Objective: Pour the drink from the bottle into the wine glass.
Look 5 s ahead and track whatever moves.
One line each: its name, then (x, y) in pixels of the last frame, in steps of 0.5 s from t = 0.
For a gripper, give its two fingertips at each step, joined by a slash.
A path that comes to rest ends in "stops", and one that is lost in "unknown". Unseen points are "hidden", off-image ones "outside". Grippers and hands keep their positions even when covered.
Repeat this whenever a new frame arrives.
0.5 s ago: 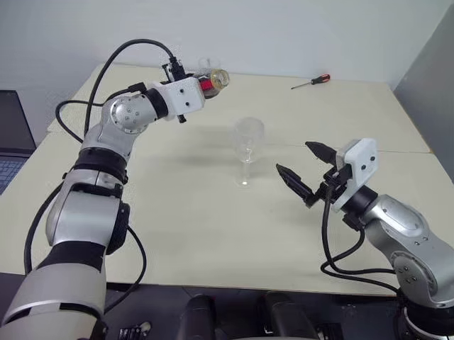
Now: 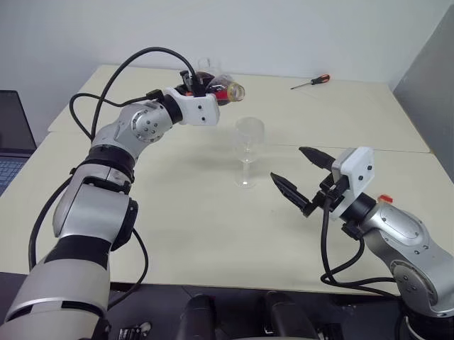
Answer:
plastic cola bottle with red label: (209, 89) (212, 90) (214, 92) (216, 93) (213, 93) (214, 91) (216, 89) (180, 86) (159, 123) (156, 143) (158, 146)
left gripper: (215, 76)/(208, 98) (220, 78)/(210, 100) (226, 81)/(212, 102) (230, 83)/(214, 103) (225, 84)/(211, 103) (224, 81)/(211, 101) (226, 76)/(215, 98) (174, 81)/(189, 90) (144, 118)/(169, 122) (139, 132)/(167, 135) (130, 125)/(162, 129)
right gripper: (270, 173)/(299, 148) (271, 174)/(299, 150) (272, 176)/(300, 151) (273, 177)/(301, 152) (273, 178)/(300, 153) (274, 180)/(301, 156) (275, 178)/(303, 154) (274, 165)/(302, 141) (270, 162)/(296, 138) (265, 162)/(288, 138) (261, 166)/(280, 140)

